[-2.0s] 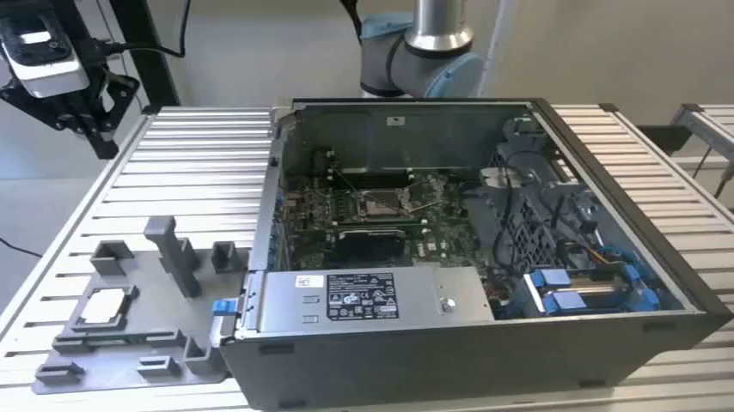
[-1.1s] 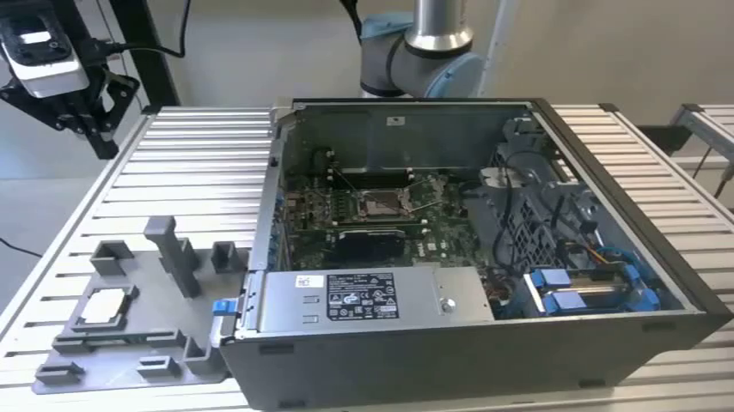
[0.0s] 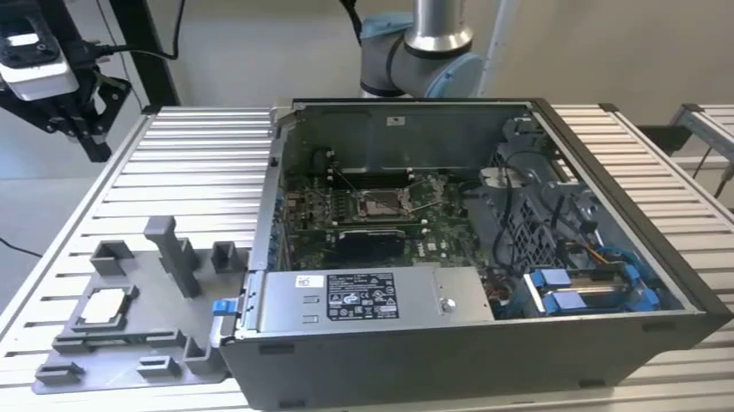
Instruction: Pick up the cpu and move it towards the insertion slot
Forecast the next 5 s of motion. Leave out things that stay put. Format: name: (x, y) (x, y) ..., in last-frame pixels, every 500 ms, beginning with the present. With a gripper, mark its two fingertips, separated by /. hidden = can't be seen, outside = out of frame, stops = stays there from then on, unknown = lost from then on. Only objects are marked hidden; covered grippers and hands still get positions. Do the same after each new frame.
gripper: (110, 155)/(110, 155) (99, 162)/(99, 162) (87, 170)/(87, 170) (74, 180)/(74, 180) (68, 187)/(68, 187) (64, 192)/(64, 192) (61, 195)/(61, 195) (59, 195)/(59, 195) (59, 195)/(59, 195) (96, 184)/(8, 188) (96, 184)/(8, 188)

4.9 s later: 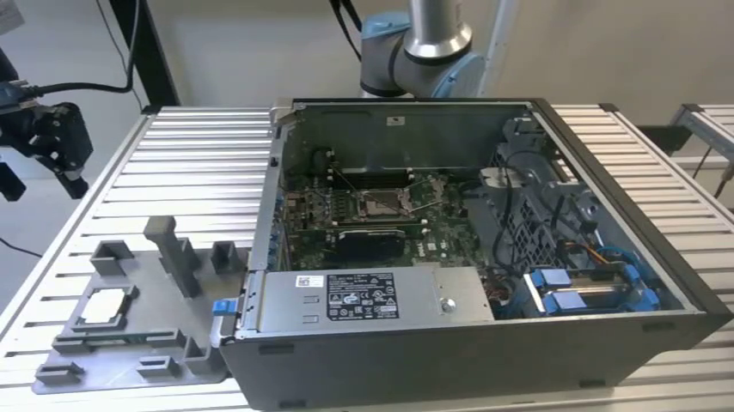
gripper: (96, 184)/(8, 188) (96, 184)/(8, 188) (96, 185)/(8, 188) (97, 188)/(10, 192) (100, 193)/(14, 197) (103, 198)/(18, 201) (106, 202)/(22, 206) (108, 206)/(25, 210) (111, 210)/(28, 214) (113, 213)/(31, 217) (114, 216)/(34, 220)

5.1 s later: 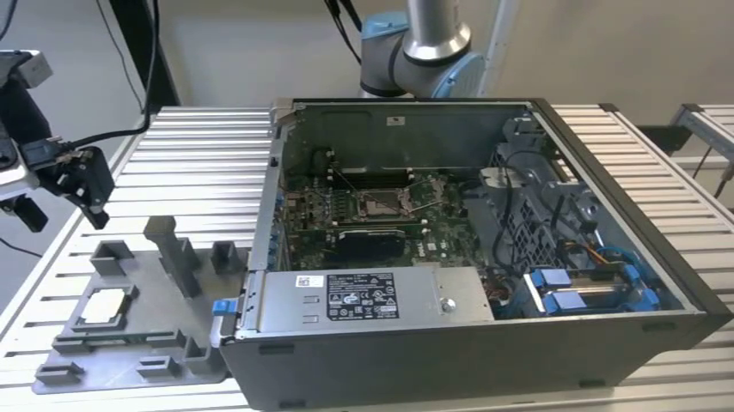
gripper: (114, 216)/(34, 220) (117, 220)/(37, 224) (120, 225)/(41, 229) (123, 230)/(46, 234) (124, 237)/(47, 241) (123, 246)/(46, 251) (124, 254)/(47, 259) (126, 259)/(51, 264) (129, 264)/(55, 269) (132, 269)/(59, 274) (134, 274)/(61, 279)

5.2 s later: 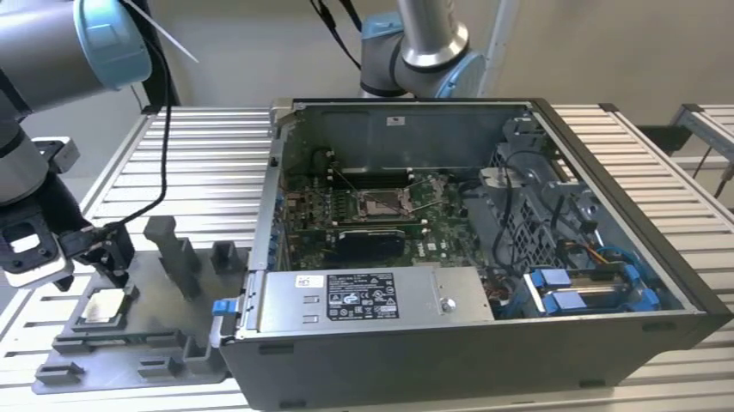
gripper: (134, 276)/(62, 281) (135, 281)/(63, 286) (135, 286)/(64, 291) (135, 290)/(64, 295) (136, 293)/(65, 298) (137, 295)/(66, 300) (138, 297)/(68, 302) (139, 299)/(69, 304) (139, 300)/(70, 305) (140, 300)/(70, 306) (118, 306)/(100, 307)

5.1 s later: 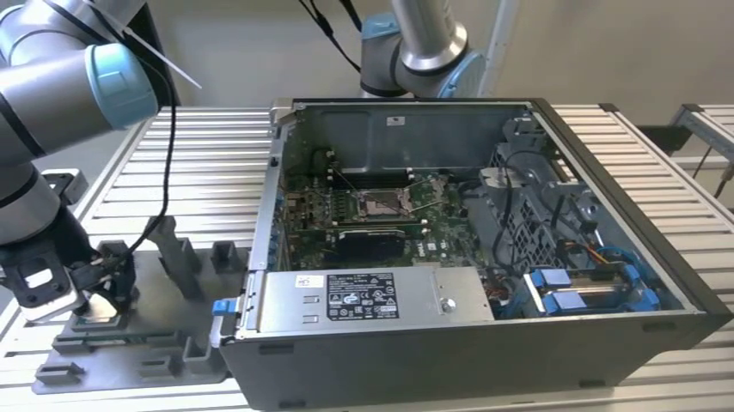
square silver CPU chip: (101, 307) (100, 306) (94, 300) (85, 290) (75, 279) (65, 269) (55, 258) (43, 246) (31, 232) (18, 219) (10, 208)
gripper: (110, 308)/(110, 308) (110, 308)/(110, 308) (106, 303)/(106, 303) (98, 293)/(98, 293) (89, 283)/(89, 283) (80, 272)/(80, 272) (70, 260)/(70, 260) (60, 247)/(60, 247) (48, 234)/(48, 234) (36, 219)/(36, 219) (23, 203)/(23, 203)

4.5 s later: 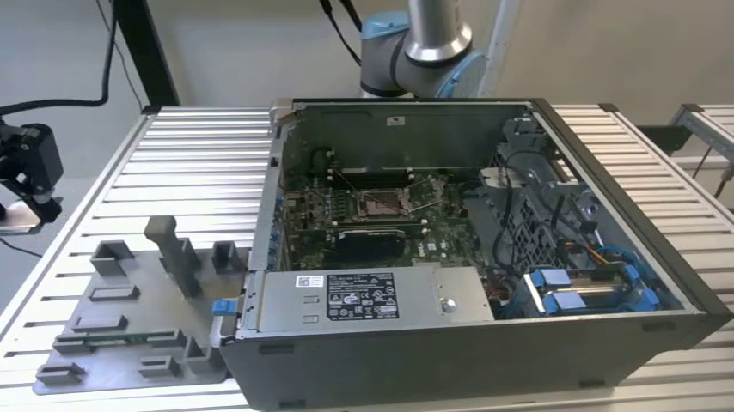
square silver CPU chip: (18, 219) (10, 208) (4, 201) (3, 199) (5, 197) (9, 195) (13, 194) (17, 192) (27, 191) (47, 190) (68, 189)
gripper: (36, 219)/(36, 219) (23, 203)/(23, 203) (20, 200)/(20, 200) (20, 200)/(20, 200) (15, 194)/(15, 194) (13, 192)/(13, 192) (13, 191)/(13, 191) (23, 191)/(23, 191) (40, 190)/(40, 190) (61, 189)/(61, 189) (82, 189)/(82, 189)

